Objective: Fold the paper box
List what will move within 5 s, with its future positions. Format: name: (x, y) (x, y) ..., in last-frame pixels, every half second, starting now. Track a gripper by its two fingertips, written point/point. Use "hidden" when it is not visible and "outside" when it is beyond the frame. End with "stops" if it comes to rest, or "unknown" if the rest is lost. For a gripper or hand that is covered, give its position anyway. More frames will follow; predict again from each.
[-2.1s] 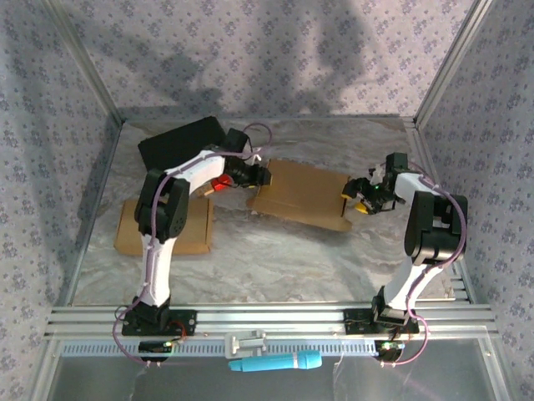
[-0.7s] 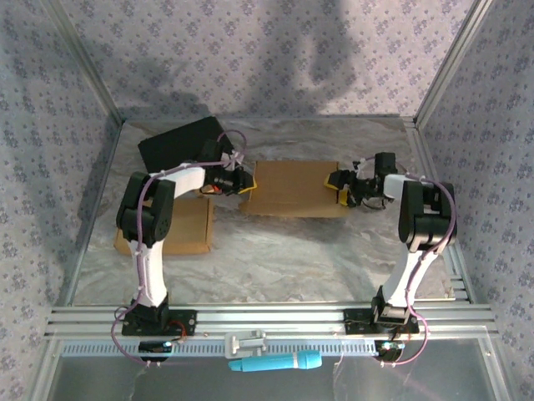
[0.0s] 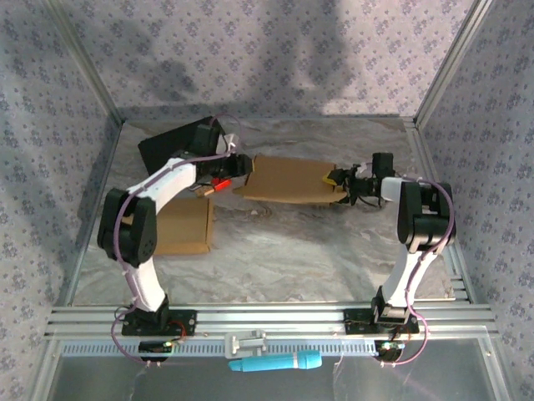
brown cardboard box: (292, 182) (299, 197) (300, 211) (300, 209) (301, 202) (301, 195) (299, 194) (297, 197) (296, 197) (294, 195) (289, 192)
robot's left gripper: (243, 171)/(252, 169) (278, 195)/(285, 220) (271, 197)/(271, 225) (271, 188)/(272, 211) (277, 190)/(277, 210) (278, 189)/(280, 204) (277, 188)/(281, 198) (272, 193)/(280, 205) (274, 190)/(282, 202) (272, 186)/(281, 197) (269, 180)/(280, 192)
robot's right gripper: (323, 181)/(326, 191) (330, 201)/(333, 214) (332, 207)/(335, 220) (332, 207)/(334, 221) (346, 189)/(348, 213) (346, 184)/(350, 208) (348, 186)/(353, 206) (335, 195)/(341, 213) (362, 183)/(371, 199) (327, 183)/(338, 195) (319, 180)/(327, 190)

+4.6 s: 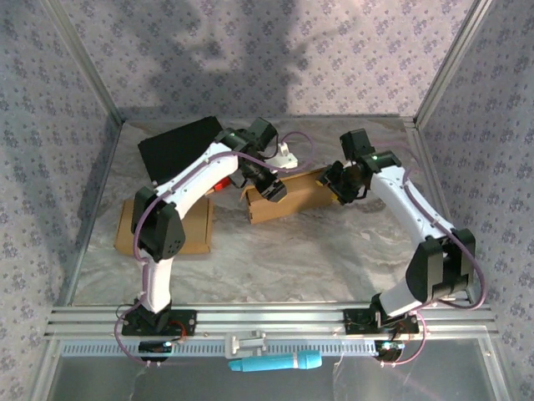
brown cardboard box: (294, 195) (288, 191) (288, 188) (289, 187) (289, 187) (292, 203) (294, 215) (291, 218) (287, 220) stops
robot's left gripper: (272, 186)/(281, 197) (269, 178)/(279, 190) (270, 176)/(279, 186) (267, 178)/(281, 197) (271, 179)/(278, 191) (273, 196)/(279, 206) (272, 210)/(277, 222) (268, 212)/(273, 224) (263, 216)/(267, 229) stops
robot's right gripper: (321, 183)/(332, 195) (318, 178)/(326, 187) (318, 175)/(324, 182) (318, 174)/(323, 181) (318, 173)/(323, 180) (322, 189)/(327, 195) (336, 189)/(345, 197) (343, 190)/(359, 187) (335, 193)/(348, 188) (336, 189)/(342, 187) (332, 192)/(337, 190)

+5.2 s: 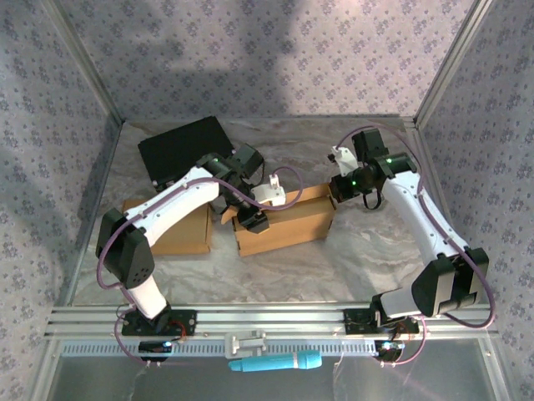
robot's left gripper: (261, 215)/(265, 228) (260, 214)/(265, 227) (260, 214)/(265, 226) (262, 210)/(268, 224) (252, 198)/(266, 219) (238, 185)/(255, 199) (213, 197)/(229, 202) (221, 202)/(230, 205) (227, 204)/(228, 205) (232, 203)/(232, 203) (235, 204)/(236, 204)
robot's right gripper: (333, 191)/(333, 191) (333, 193)/(333, 193) (335, 199)/(335, 199) (337, 205)/(337, 205) stops

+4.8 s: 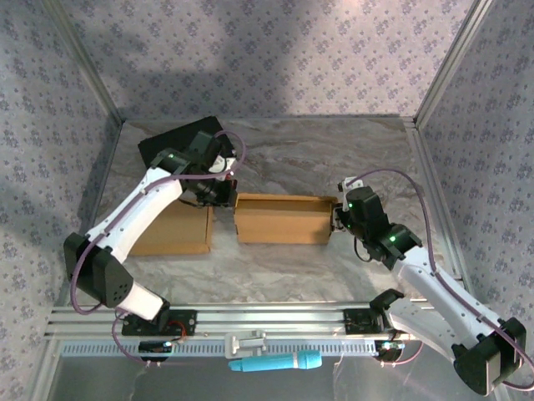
robot's right gripper: (335, 206)/(335, 206) (335, 206)/(335, 206) (334, 206)/(334, 206) (334, 208)/(334, 208) (330, 219)/(341, 220) (335, 204)/(347, 216) (335, 204)/(337, 227) (341, 214)/(343, 239) (329, 212)/(333, 236) (333, 216)/(336, 234) (334, 217)/(337, 233)

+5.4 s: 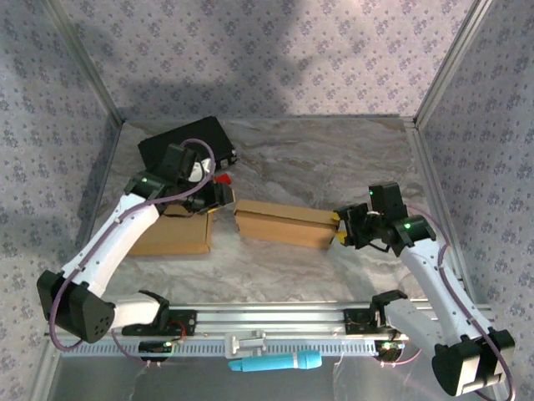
robot's left gripper: (222, 205)/(233, 200) (227, 207)/(238, 201) (230, 217)/(238, 212) (231, 215)/(239, 211) (235, 215)/(242, 211) (238, 248)/(245, 245) (219, 210)/(242, 198) (145, 200)/(176, 187) (140, 202)/(173, 195) (136, 206)/(168, 200) (148, 194)/(177, 190)
robot's right gripper: (334, 218)/(337, 232) (333, 218)/(336, 232) (333, 216)/(337, 231) (336, 214)/(341, 229) (334, 220)/(339, 232) (333, 250)/(340, 260) (343, 205)/(366, 227) (377, 208)/(408, 219) (366, 196)/(394, 202) (361, 192)/(390, 196) (361, 192)/(390, 196)

